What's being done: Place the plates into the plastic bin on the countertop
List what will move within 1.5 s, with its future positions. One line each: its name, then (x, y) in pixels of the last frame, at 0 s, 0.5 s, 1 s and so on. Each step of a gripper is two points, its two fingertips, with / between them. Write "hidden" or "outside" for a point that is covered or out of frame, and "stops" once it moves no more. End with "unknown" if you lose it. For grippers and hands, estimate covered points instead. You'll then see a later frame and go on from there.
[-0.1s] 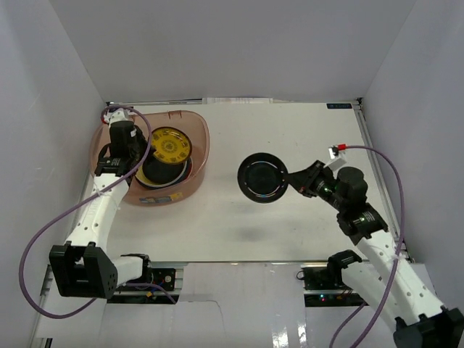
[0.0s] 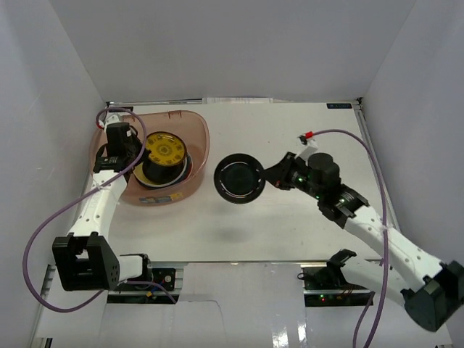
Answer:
yellow patterned plate: (165, 149) (163, 159) (162, 166) (162, 166)
glossy black plate: (239, 178) (197, 162) (163, 157) (162, 165)
robot's left gripper: (145, 151)/(145, 151) (133, 165)/(151, 150) (123, 132)/(144, 123) (148, 145)/(165, 141)
robot's right gripper: (261, 172)/(261, 172) (207, 144)/(207, 144) (172, 144)/(179, 144) (203, 145)/(223, 139)

